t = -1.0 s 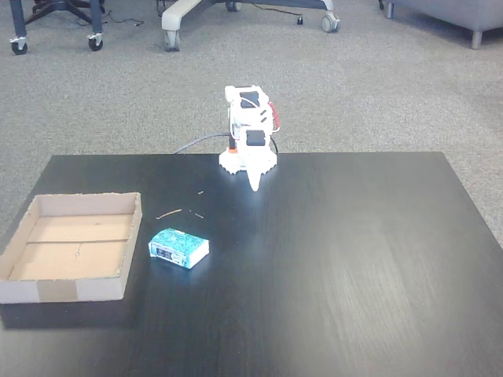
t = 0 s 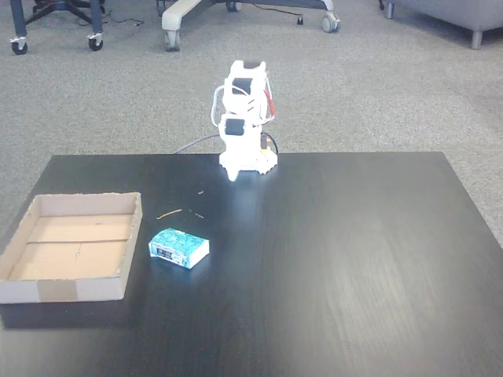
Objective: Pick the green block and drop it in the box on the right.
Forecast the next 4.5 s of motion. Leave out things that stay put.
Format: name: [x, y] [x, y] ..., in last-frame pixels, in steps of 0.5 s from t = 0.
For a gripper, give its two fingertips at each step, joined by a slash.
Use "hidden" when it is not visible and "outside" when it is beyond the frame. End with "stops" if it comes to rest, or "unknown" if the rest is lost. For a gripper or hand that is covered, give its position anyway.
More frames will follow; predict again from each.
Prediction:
teal tissue pack: [179, 248] [179, 248] [181, 247] [189, 231] [176, 196] [103, 229] [79, 240] stops
white robot gripper: [232, 180]/[233, 177] [185, 212]/[205, 207] [151, 240]/[182, 231] [168, 240]/[182, 227] [160, 199]/[174, 196] [87, 207]/[120, 217] [154, 194]/[171, 199] [258, 187]/[258, 185] stops

